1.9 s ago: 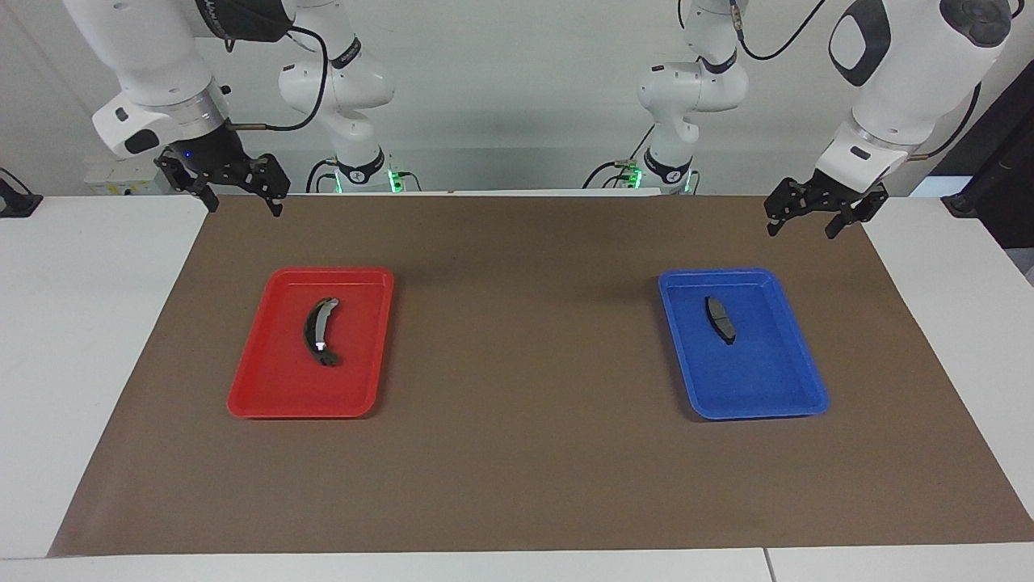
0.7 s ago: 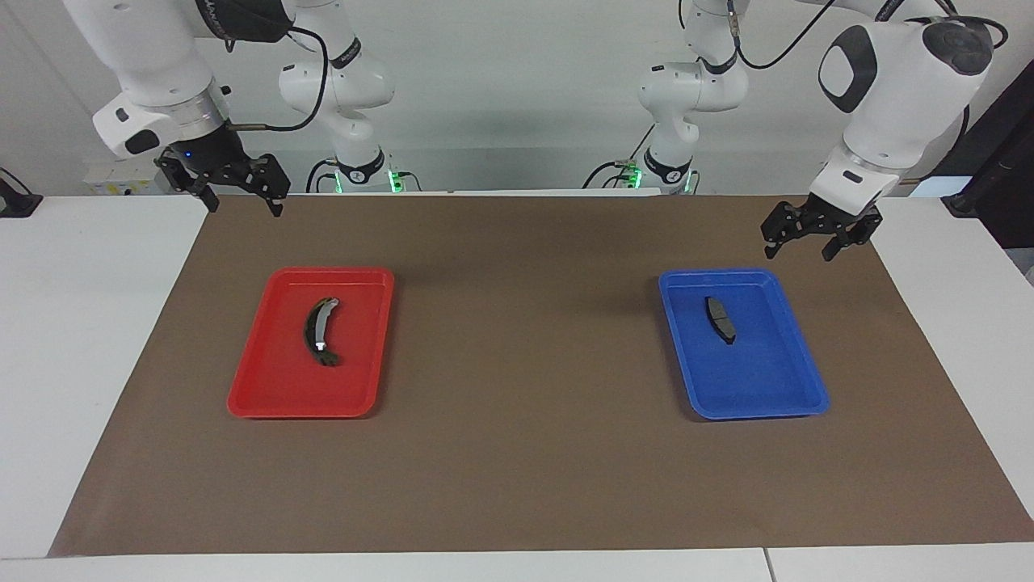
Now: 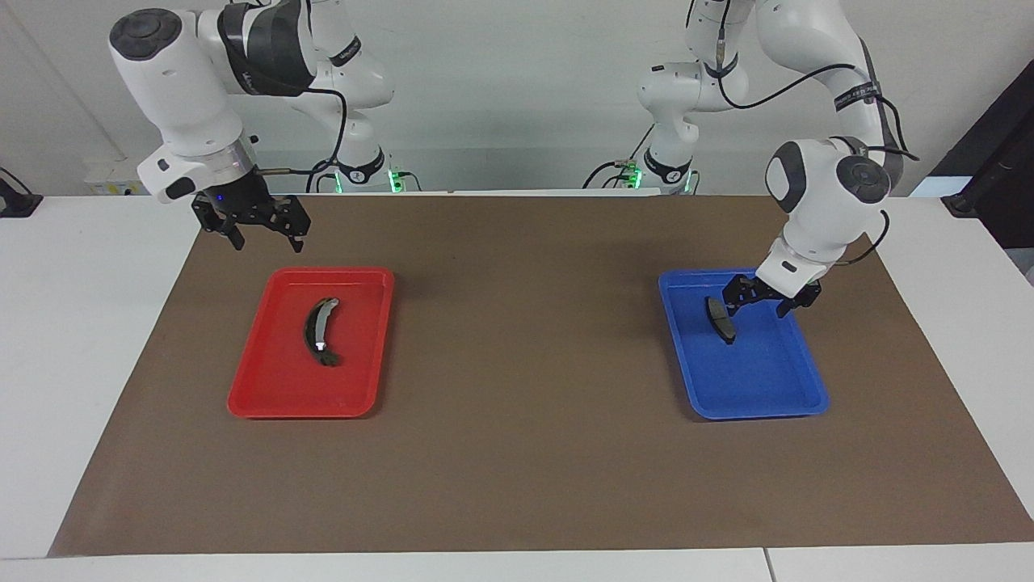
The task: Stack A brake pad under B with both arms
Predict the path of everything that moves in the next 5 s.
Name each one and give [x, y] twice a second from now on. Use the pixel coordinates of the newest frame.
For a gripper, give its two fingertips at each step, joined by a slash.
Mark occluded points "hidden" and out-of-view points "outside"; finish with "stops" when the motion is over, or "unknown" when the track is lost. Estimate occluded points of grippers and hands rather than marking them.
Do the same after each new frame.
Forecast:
curved brake shoe with grey rib: [320, 331] [320, 331] [320, 331] [320, 331] [320, 331] [319, 331] [314, 331] [309, 330] [310, 328] [356, 325] [449, 328]
small flat dark brake pad: [721, 318] [721, 318] [721, 318] [726, 317] [719, 315] [659, 323] [604, 338] [568, 352] [554, 352] stops
robot's left gripper: [734, 312]/[780, 312] [715, 315]/[756, 313] [708, 316]/[744, 314] [716, 315]/[733, 314] [723, 303]/[740, 302] [664, 305]/[682, 303] [589, 334]/[607, 332] [552, 350]/[569, 348] [539, 351]/[575, 347] [610, 331]/[651, 325] [707, 278]/[749, 274]
robot's right gripper: [242, 247]/[297, 250] [270, 307]/[320, 307] [290, 322]/[336, 319] [291, 329]/[335, 325] [294, 328]/[336, 324] [307, 330]/[327, 327] [303, 331]/[324, 330] [301, 322]/[321, 323] [301, 322]/[322, 323] [336, 319]/[358, 317] [431, 317]/[453, 316]

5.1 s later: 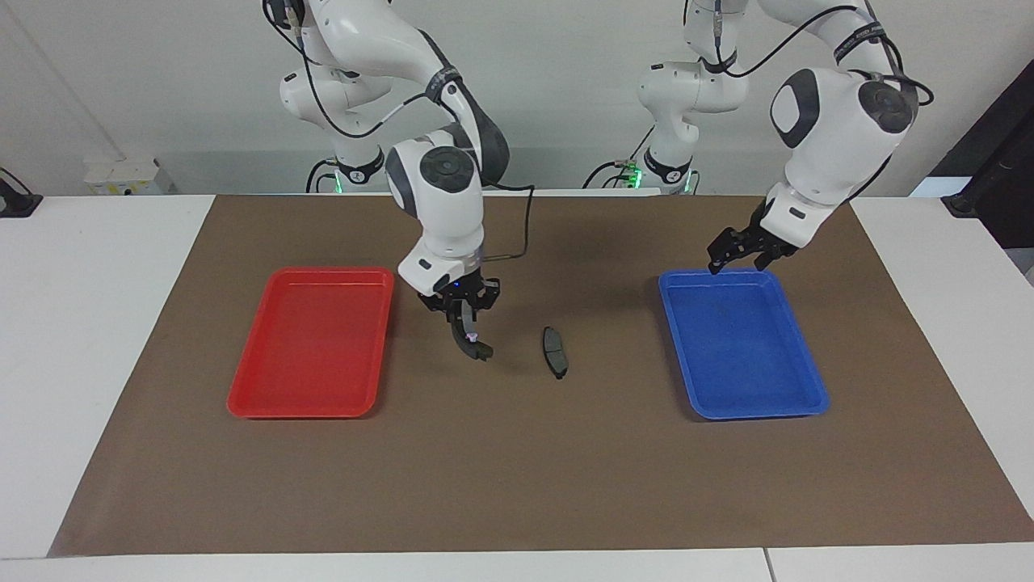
curved brake shoe with grey rib: [467, 328] [527, 342] [548, 350] [551, 354] stops
robot's left gripper: [717, 270]/[759, 266] [785, 222]/[833, 219] [802, 209]/[852, 206] [799, 208]/[850, 206] [804, 214]/[856, 212] stops
robot's right gripper: [448, 319]/[470, 319] [510, 339]/[531, 338] [531, 346]/[552, 345] [538, 352]/[558, 350] [535, 353]/[555, 352] [534, 352]/[554, 351] [533, 352]/[554, 351] [520, 345]/[564, 343] [429, 347]/[480, 353] [292, 304]/[346, 313] [216, 257]/[270, 266]

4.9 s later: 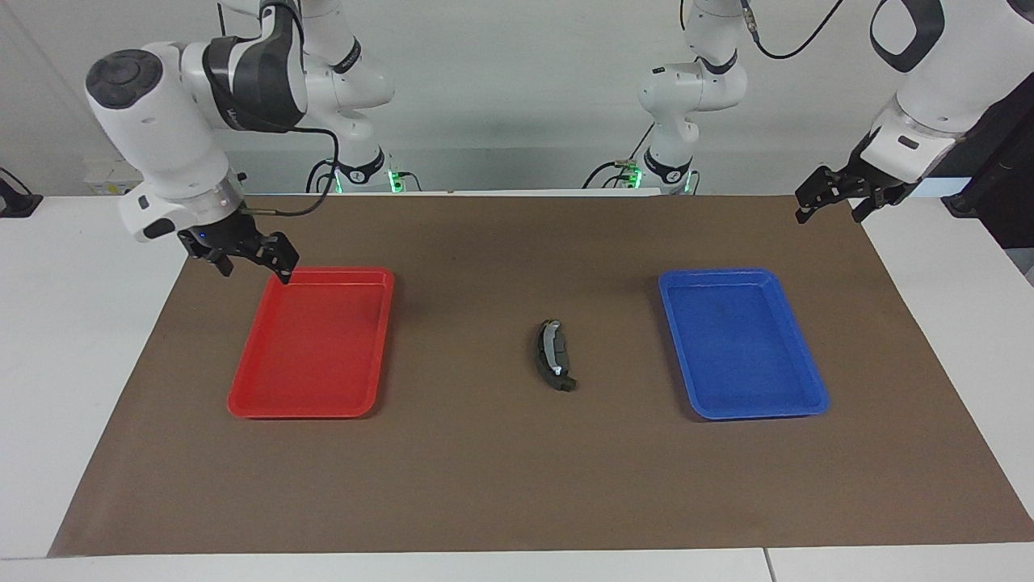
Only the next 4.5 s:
robot's right gripper: [231, 273]/[285, 281] [208, 217]/[264, 226] [196, 209]/[252, 219] [199, 201]/[256, 210] [226, 210]/[285, 216] stops

